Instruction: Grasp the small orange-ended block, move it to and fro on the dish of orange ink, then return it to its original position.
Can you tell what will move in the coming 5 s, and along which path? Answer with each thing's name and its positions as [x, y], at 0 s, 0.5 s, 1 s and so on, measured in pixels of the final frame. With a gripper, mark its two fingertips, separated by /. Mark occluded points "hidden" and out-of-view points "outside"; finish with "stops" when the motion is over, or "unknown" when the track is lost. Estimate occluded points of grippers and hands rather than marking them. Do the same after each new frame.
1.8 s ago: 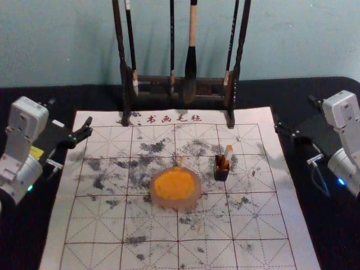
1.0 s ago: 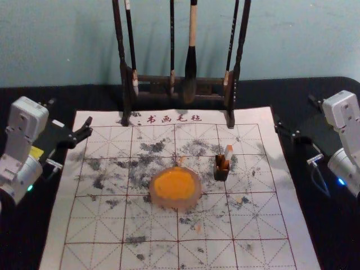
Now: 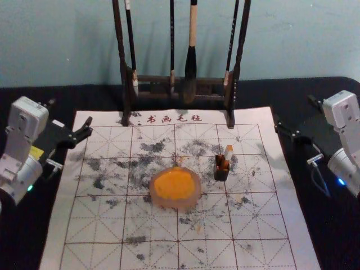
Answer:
robot's right gripper: [276, 115]/[309, 96] [274, 122]/[306, 104] [247, 153]/[276, 136] [222, 154]/[251, 139] [215, 151]/[245, 139] [211, 151]/[240, 141] [210, 151]/[239, 140] [214, 149]/[235, 141] [221, 147]/[229, 144] [223, 146]/[228, 145] [224, 141]/[229, 140]

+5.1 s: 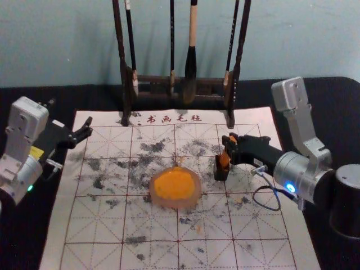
small orange-ended block: [228, 151] [221, 135] [211, 128] [190, 146] [175, 162] [173, 165] [175, 167] [179, 168] [180, 172] [180, 177] [177, 182]
robot's right gripper: [226, 136]/[230, 135] [232, 113]/[236, 111] [202, 114]/[205, 111] [173, 134]/[176, 130] [166, 149]/[169, 145] [165, 152]/[167, 148] [166, 154]/[168, 150] [170, 155]/[173, 151] [175, 156]/[177, 152] [174, 166]/[176, 162] [167, 171]/[169, 167]

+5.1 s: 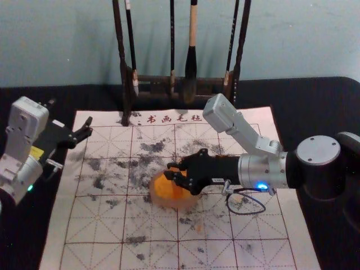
small orange-ended block: [177, 182] [171, 178] [167, 173] [168, 170] [170, 169] [173, 171] [176, 174] [175, 175] [168, 175] [169, 168] [177, 166]
robot's right gripper: [166, 171]/[168, 167] [159, 166]/[161, 162] [156, 161]/[158, 157] [159, 159]/[161, 155] [162, 156]/[165, 152] [168, 153]/[171, 149] [170, 158]/[173, 154] [165, 166]/[168, 161] [159, 163]/[161, 159] [161, 156]/[163, 152] [169, 153]/[171, 149]

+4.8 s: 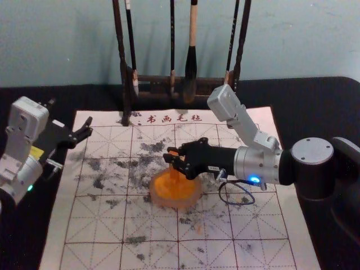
small orange-ended block: [174, 166] [182, 167] [183, 174] [175, 177] [170, 174] [171, 168] [176, 165] [181, 150] [207, 140] [232, 137] [231, 148]
robot's right gripper: [165, 154]/[168, 150] [173, 153]/[176, 150] [175, 161]/[177, 157] [166, 165]/[169, 161] [159, 162]/[162, 158] [162, 155]/[164, 152] [169, 152]/[171, 148] [172, 141]/[175, 137] [207, 114]/[211, 111] [229, 122]/[234, 120] [228, 134]/[232, 131]

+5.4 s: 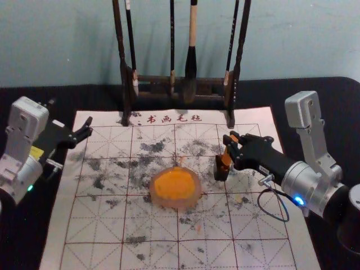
small orange-ended block: [229, 150] [227, 152] [225, 156] [225, 159] stops
robot's right gripper: [227, 135]/[231, 133] [225, 138]/[229, 135] [221, 142]/[225, 140] [221, 146]/[225, 144] [221, 147]/[225, 144] [214, 149]/[229, 140] [210, 143]/[238, 128] [248, 116]/[283, 104] [246, 143]/[278, 129] stops

